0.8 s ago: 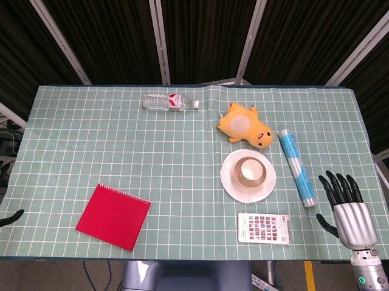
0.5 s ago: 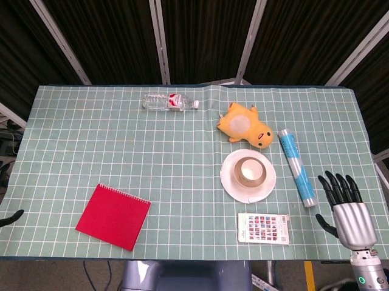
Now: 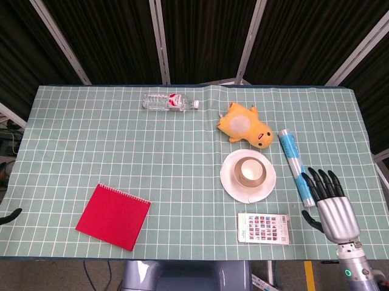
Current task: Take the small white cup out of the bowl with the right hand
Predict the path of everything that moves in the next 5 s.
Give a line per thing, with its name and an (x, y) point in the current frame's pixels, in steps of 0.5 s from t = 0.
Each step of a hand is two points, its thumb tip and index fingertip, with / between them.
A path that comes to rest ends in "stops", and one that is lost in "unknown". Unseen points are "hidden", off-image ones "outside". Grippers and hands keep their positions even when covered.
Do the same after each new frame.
small white cup: (251, 170) (251, 170) (251, 170) (251, 170) (247, 170) (266, 162) (295, 166) (301, 178) (295, 189) (291, 198) (290, 201)
right robot hand: (303, 212)/(303, 173) (265, 193)/(263, 176) (257, 188)/(255, 177) (252, 183)/(251, 177) (250, 181)/(249, 177) (269, 174)/(269, 170) (297, 177)/(297, 174) (303, 189)/(303, 185) (298, 200)/(298, 197) (295, 210)/(294, 199) (298, 212)/(299, 180)

